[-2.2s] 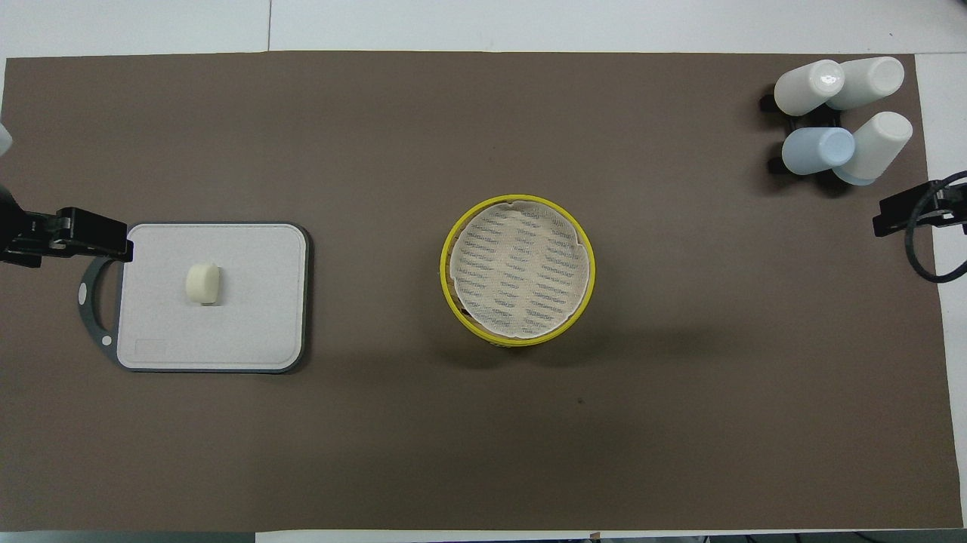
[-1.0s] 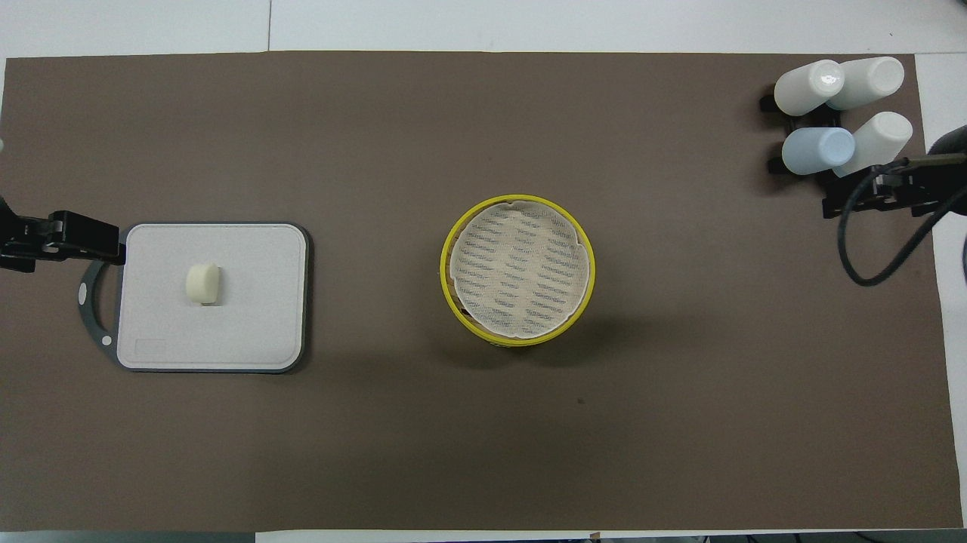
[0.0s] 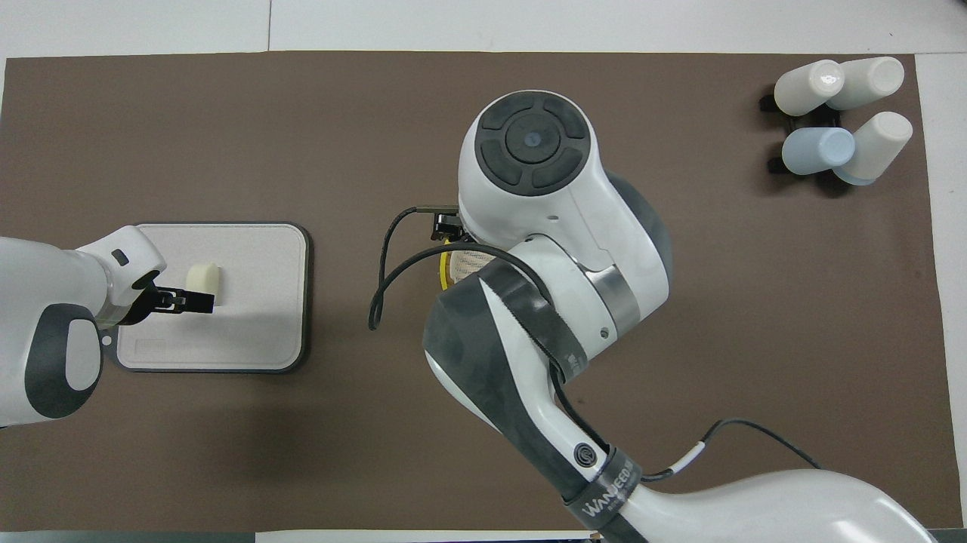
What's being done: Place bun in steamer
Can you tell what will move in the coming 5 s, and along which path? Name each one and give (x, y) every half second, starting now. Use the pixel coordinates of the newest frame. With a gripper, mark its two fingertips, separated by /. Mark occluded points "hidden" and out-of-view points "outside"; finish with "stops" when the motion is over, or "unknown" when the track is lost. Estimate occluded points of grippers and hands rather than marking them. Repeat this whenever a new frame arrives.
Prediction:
small white bun: (204, 284) (204, 284) (204, 284) (204, 284) (177, 258) (137, 235) (238, 223) hidden hidden hidden (500, 256)
yellow-rimmed steamer lid with cloth liner: (518, 270) (518, 270) (518, 270) (518, 270) (520, 271) (544, 250) hidden (807, 152) (807, 163) (811, 167) (746, 179)
robot's left gripper: (204, 301)/(147, 298) (217, 289)/(163, 286) (221, 286)/(185, 283) (213, 284)/(194, 282) (189, 263)/(168, 262) (146, 241)/(123, 242) (252, 219)/(229, 224) (473, 234)/(453, 240) (509, 254)/(489, 259) (529, 252)/(476, 265) (402, 219)/(339, 240)
robot's right gripper: (533, 242)/(465, 237) (475, 258)/(412, 257) (467, 261)/(406, 258) (472, 269)/(419, 265) (448, 270)/(441, 270) (464, 247)/(458, 247) (628, 169)/(621, 170) (737, 153)/(730, 154) (737, 165)/(730, 166) (743, 165)/(737, 165) (677, 167)/(671, 167)

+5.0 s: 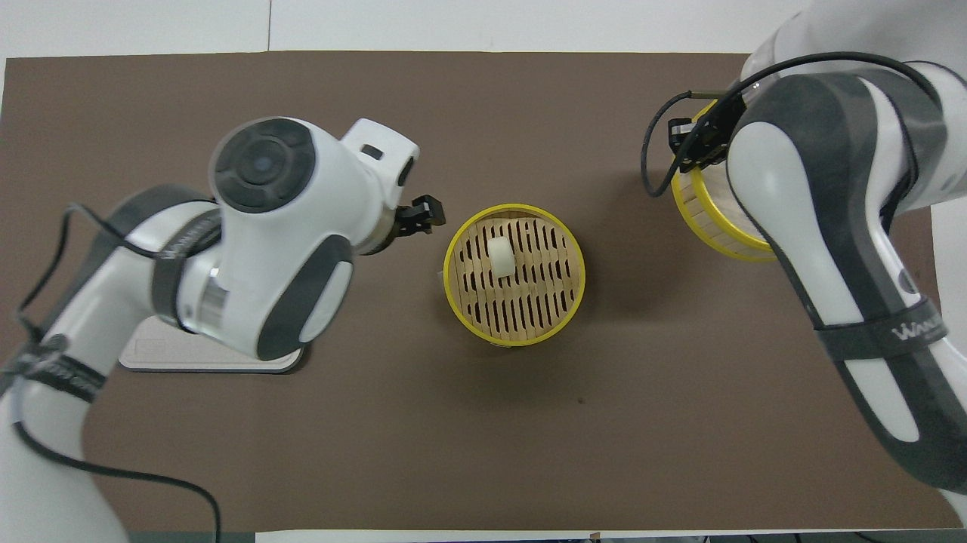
yellow-rimmed steamer lid with cloth liner: (757, 175) (602, 230) (536, 259) (521, 260) (517, 259) (517, 262) (518, 266) stops
robot's left gripper: (419, 222)/(358, 242) (175, 238)/(100, 250) (113, 281)/(31, 291) (107, 284)/(25, 292) (101, 276)/(18, 284) (100, 275)/(16, 281) (96, 272)/(10, 277) stops
robot's right gripper: (687, 166)/(680, 166) (525, 216)/(518, 215) (460, 243)/(454, 242) (445, 246)/(439, 245) (447, 244)/(441, 243) (446, 246)/(440, 245) (446, 250)/(440, 249) (449, 254)/(443, 253) (456, 255)/(435, 250) (540, 212)/(474, 207) (833, 150)/(753, 156)

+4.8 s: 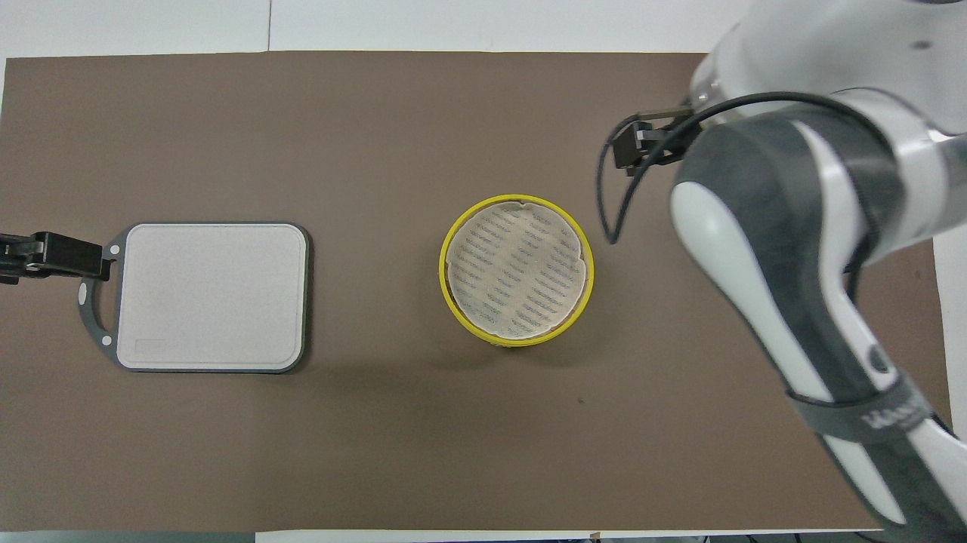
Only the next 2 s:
robot's right gripper: (726, 158)/(649, 165) (921, 172)/(841, 174) (907, 185)/(831, 186) (919, 189)/(841, 191) (919, 190)/(842, 193)

